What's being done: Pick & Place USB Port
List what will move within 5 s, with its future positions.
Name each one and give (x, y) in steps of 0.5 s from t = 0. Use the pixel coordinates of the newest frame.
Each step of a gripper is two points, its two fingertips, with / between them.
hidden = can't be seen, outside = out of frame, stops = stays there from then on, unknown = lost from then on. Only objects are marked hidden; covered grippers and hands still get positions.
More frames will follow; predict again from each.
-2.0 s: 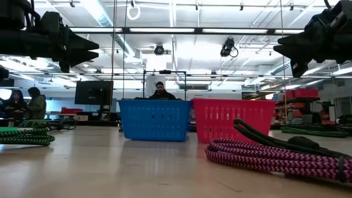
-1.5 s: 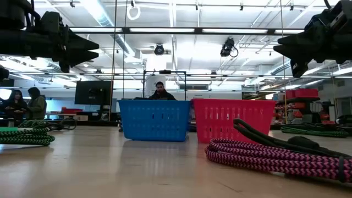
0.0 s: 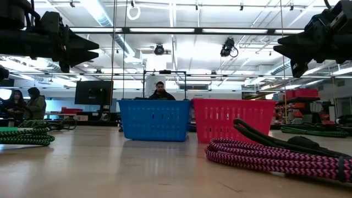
robot's left gripper: (99, 55)/(99, 48) (99, 50)/(98, 40) (99, 49)/(98, 38) (98, 51)/(99, 41) (97, 55)/(99, 46) (97, 62)/(99, 52) stops
robot's right gripper: (278, 42)/(274, 49) (273, 47)/(271, 52) (287, 35)/(289, 40) (267, 14)/(267, 19) outside (295, 72)/(296, 72) (325, 95)/(323, 94) (319, 102)/(316, 100) (320, 117)/(315, 112) (322, 122)/(319, 117) (328, 127)/(325, 123)

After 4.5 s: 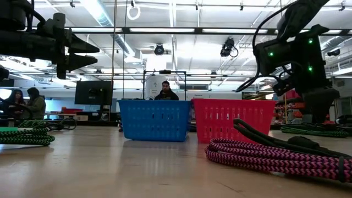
black USB cable bundle: (321, 127) (322, 127) (317, 118) (284, 92) (216, 52) (166, 19) (158, 13) (155, 15) (158, 20) (155, 16) (152, 30)
robot's left gripper: (97, 61)/(99, 52) (98, 61)/(99, 52) (98, 61)/(99, 52) (98, 61)/(99, 50) (97, 45)/(90, 29) (109, 29)/(100, 14) (152, 36)/(148, 25) (162, 32)/(158, 20) (161, 22)/(155, 7) (160, 22)/(160, 19) (153, 45)/(153, 43)
robot's right gripper: (322, 122)/(319, 117) (328, 127)/(325, 123) (330, 123)/(330, 123) (282, 86)/(282, 86) (219, 44)/(219, 44) (174, 14)/(174, 14) outside (169, 10)/(169, 10) (165, 12)/(165, 12) (163, 9)/(163, 9) (172, 22)/(173, 23)

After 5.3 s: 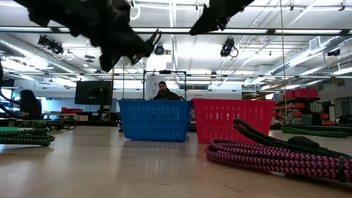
black USB cable bundle: (147, 47) (168, 94) (169, 102) (169, 103) (167, 109) (161, 122) (158, 128) stops
robot's left gripper: (149, 58)/(150, 55) (173, 94)/(175, 92) (168, 110)/(171, 109) (166, 111)/(171, 109) (173, 107)/(179, 103) (172, 109)/(185, 101) (136, 91)/(144, 92) (58, 107)/(69, 111) (62, 118)/(74, 119) (54, 129)/(66, 130) (59, 133)/(61, 133)
robot's right gripper: (190, 33)/(191, 34) (201, 38)/(202, 39) (204, 42)/(204, 43) (204, 42)/(204, 43) (204, 42)/(204, 43) (204, 43)/(205, 43) (219, 61)/(220, 61) (221, 70)/(221, 71) (220, 62)/(220, 63) (219, 61)/(219, 62) (218, 60)/(218, 60)

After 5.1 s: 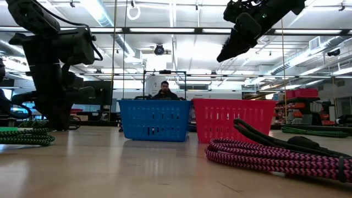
coiled black cable: (64, 124) (115, 57) (145, 26) (155, 65) (160, 91) (163, 103) (163, 110) (162, 115) (162, 120) stops
green braided cable: (315, 131) (315, 131) (315, 131) (315, 131) (315, 131) (315, 131) (315, 131) (315, 131) (315, 131) (312, 131) (293, 120)
robot's left gripper: (59, 133)/(62, 133) (126, 59)/(128, 57) (148, 28)/(149, 25) (162, 75)/(164, 73) (162, 94)/(164, 92) (160, 98)/(167, 91) (164, 94)/(174, 83) (170, 76)/(177, 66) stops
robot's right gripper: (218, 60)/(218, 60) (218, 61)/(219, 61) (217, 60)/(217, 61) (215, 58)/(215, 58) (214, 57)/(215, 58) (214, 57)/(215, 58) (217, 61)/(218, 61) (269, 92)/(270, 92) (316, 126)/(319, 122) (318, 140)/(325, 134) (315, 137)/(315, 136)

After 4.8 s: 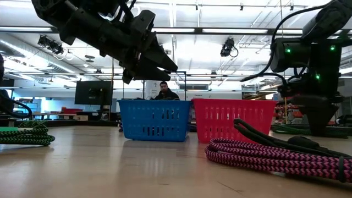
green braided cable: (310, 130) (268, 104) (217, 25) (227, 41) (235, 56) (230, 74) (225, 87) (222, 102) (224, 118) (224, 123) (224, 123)
robot's left gripper: (170, 78)/(177, 69) (170, 78)/(176, 69) (165, 86)/(171, 79) stops
robot's right gripper: (319, 139)/(321, 138) (265, 108)/(265, 108) (222, 28)/(222, 29) (248, 11)/(248, 11) (231, 60)/(231, 60) (230, 77)/(230, 77) (223, 92)/(223, 92) (220, 93)/(222, 96) (217, 91)/(222, 98) (206, 74)/(210, 80) (232, 69)/(236, 71)

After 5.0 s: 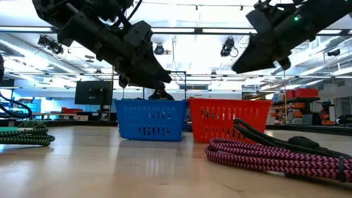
looped black cable with thick plug: (300, 144) (300, 144) (300, 144) (300, 144) (300, 144) (298, 144) (292, 144) (287, 145) (284, 145) (275, 104) (263, 36)
pink braided cable: (297, 162) (297, 162) (297, 162) (297, 162) (297, 162) (296, 163) (293, 165) (290, 167) (288, 167) (283, 166) (275, 164)
robot's right gripper: (232, 69)/(236, 71) (274, 89)/(275, 93) (342, 102)/(338, 114) outside outside (325, 141)/(320, 154) (324, 138)/(319, 151) (317, 146)/(311, 160) (320, 161)/(319, 162) (292, 131)/(292, 131) (259, 35)/(259, 35)

